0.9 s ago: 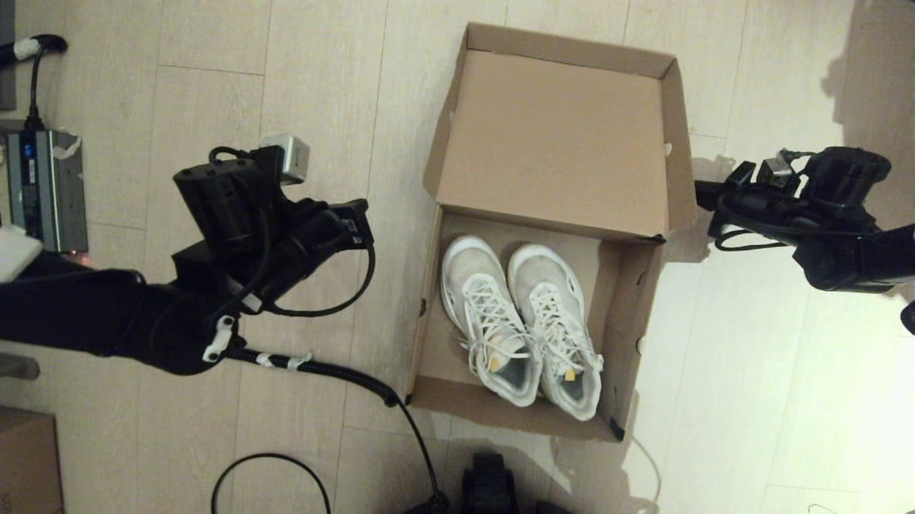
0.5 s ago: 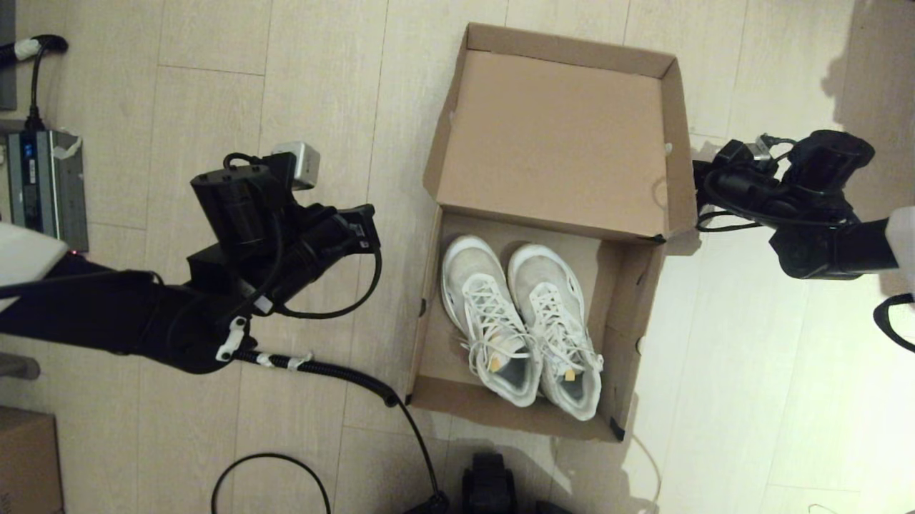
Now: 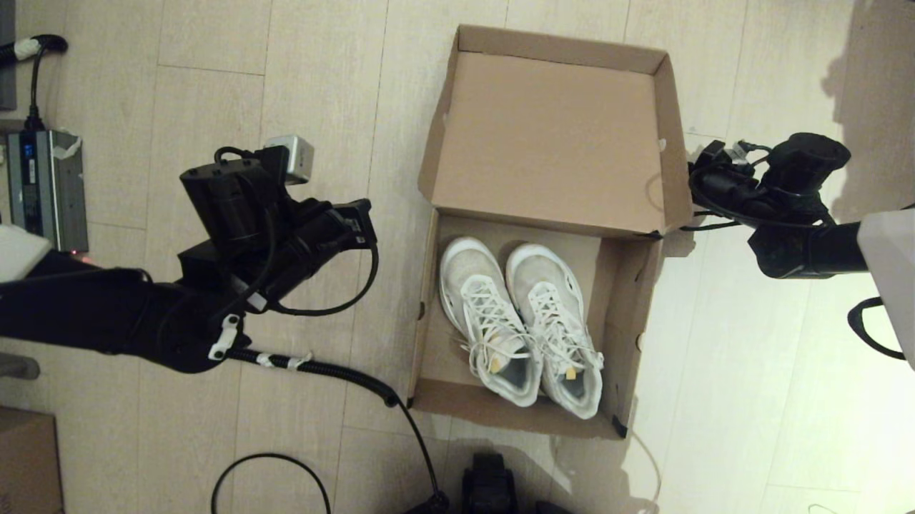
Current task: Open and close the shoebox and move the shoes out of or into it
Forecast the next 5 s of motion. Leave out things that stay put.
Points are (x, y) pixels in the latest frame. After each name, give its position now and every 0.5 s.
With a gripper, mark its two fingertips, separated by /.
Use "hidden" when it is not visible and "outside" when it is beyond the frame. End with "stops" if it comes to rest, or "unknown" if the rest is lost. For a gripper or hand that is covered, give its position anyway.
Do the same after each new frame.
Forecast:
brown cardboard shoebox: (545, 231) (547, 223) (549, 214) (555, 196) (563, 183) (568, 181) (574, 181) (575, 191) (569, 236) (546, 294) (532, 328)
robot's left gripper: (358, 186)/(360, 186) (361, 188)/(362, 188) (366, 196)/(368, 196) (369, 202)/(371, 202) (371, 205)/(373, 205) (370, 176)/(371, 176) (371, 82)/(374, 82) outside outside (406, 147)/(408, 147) (351, 233)/(354, 233)
robot's right gripper: (647, 158)/(646, 160) (648, 152)/(647, 154) (650, 146)/(649, 149) (652, 145)/(651, 147) (655, 135)/(654, 138) (674, 105)/(673, 108) (693, 101)/(691, 104) (729, 86)/(727, 90) (784, 126)/(782, 131) (875, 271)/(871, 276) (874, 303)/(869, 307)

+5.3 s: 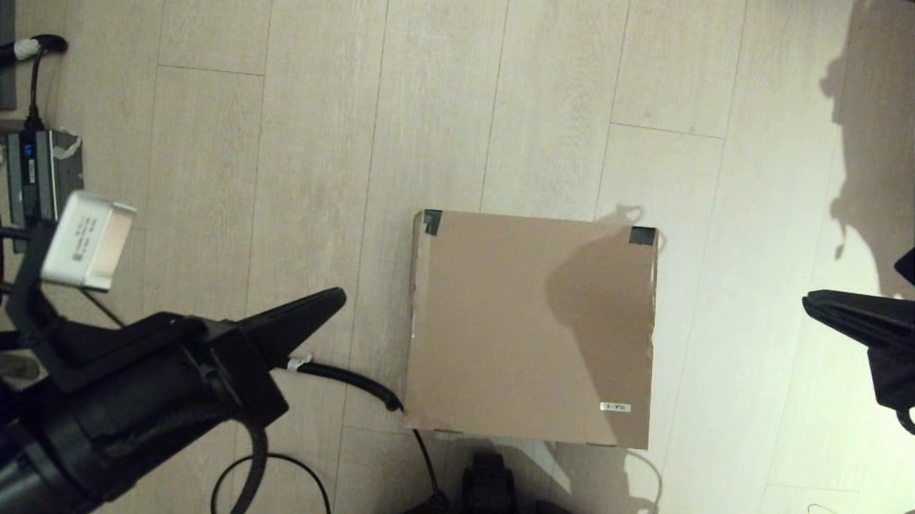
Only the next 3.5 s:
robot's left gripper: (314, 259)/(316, 259) (249, 320)/(251, 321) (200, 345)/(203, 346) (38, 409)/(42, 409) outside outside stops
robot's right gripper: (817, 300)/(813, 303) (720, 383)/(719, 384) (748, 379)/(750, 379) (895, 358)/(899, 357) outside outside outside outside

